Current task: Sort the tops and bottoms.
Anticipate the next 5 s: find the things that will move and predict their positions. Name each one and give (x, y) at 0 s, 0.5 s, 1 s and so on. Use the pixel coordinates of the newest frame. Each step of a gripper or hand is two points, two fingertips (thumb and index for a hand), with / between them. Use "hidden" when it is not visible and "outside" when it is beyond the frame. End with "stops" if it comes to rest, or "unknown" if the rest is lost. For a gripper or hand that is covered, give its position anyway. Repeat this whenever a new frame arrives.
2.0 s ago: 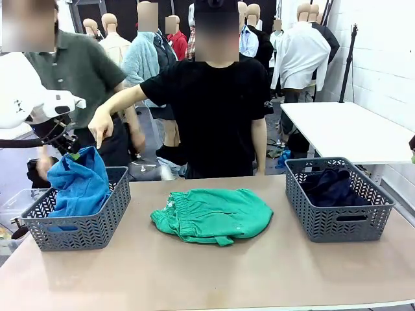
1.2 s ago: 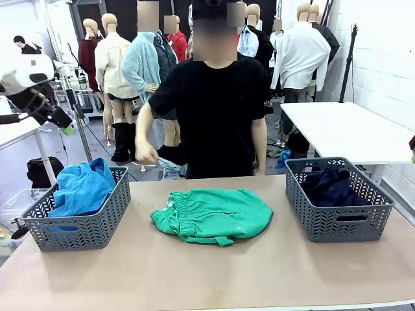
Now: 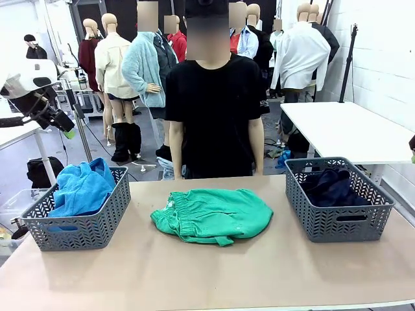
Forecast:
robot's left gripper: (72, 137)/(49, 128) (24, 121)/outside outside outside stops
robot's right gripper: outside outside/(411, 124) (369, 41)/(339, 58) (284, 97)/(274, 113) (276, 126)/(270, 143) (277, 118)/(271, 135) (239, 137)/(239, 155) (206, 170)/(204, 185) (199, 179)/(194, 195) (200, 181)/(195, 197) (200, 199)/(195, 214)

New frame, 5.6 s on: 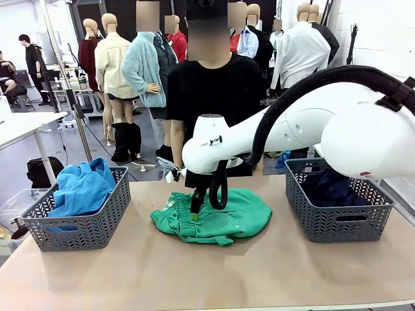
green shorts: (213, 215) (211, 214) (212, 214) (215, 212) (222, 183) (226, 161) stops
hand on the left: (184, 183)/(182, 192) (184, 183)/(182, 192) (184, 183)/(182, 192) (184, 183)/(182, 192) (184, 183)/(182, 192) (183, 183)/(181, 192) (180, 183)/(178, 191) (176, 184)/(174, 192) (172, 185)/(169, 194) stops
hand on the right: (254, 180)/(257, 189) (254, 180)/(257, 189) (254, 180)/(257, 189) (254, 180)/(257, 189) (254, 180)/(256, 188) (252, 164)/(255, 173) (300, 129)/(309, 127) (310, 125)/(319, 126) (306, 131)/(316, 137) (302, 136)/(312, 149) (304, 136)/(314, 151)
robot's right gripper: (200, 206)/(194, 219) (196, 210)/(193, 217) (194, 212)/(194, 213) (198, 198)/(198, 199) (203, 159)/(202, 159) (205, 129)/(204, 130) (205, 134)/(205, 135) stops

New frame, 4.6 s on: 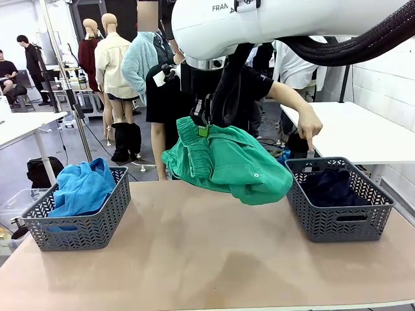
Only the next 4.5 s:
green shorts: (226, 161) (227, 160) (270, 140) (321, 139) (346, 165) (344, 178) (345, 184) stops
hand on the left: (167, 187)/(164, 196) (172, 186)/(169, 194) (176, 186)/(173, 194) stops
hand on the right: (302, 137)/(311, 151) (306, 136)/(315, 150) (308, 134)/(317, 149) (309, 133)/(317, 148) (308, 130)/(316, 145) (306, 126)/(313, 140) (303, 122)/(310, 135) (296, 124)/(302, 136) (286, 129)/(291, 140) (280, 133)/(284, 142)
robot's right gripper: (205, 134)/(204, 134) (206, 133)/(205, 133) (252, 94)/(251, 95) (313, 103)/(312, 104) (329, 131)/(328, 132) (326, 156)/(325, 156) (324, 169)/(321, 170) (334, 147)/(318, 152) (338, 114)/(314, 124) (341, 119)/(316, 129)

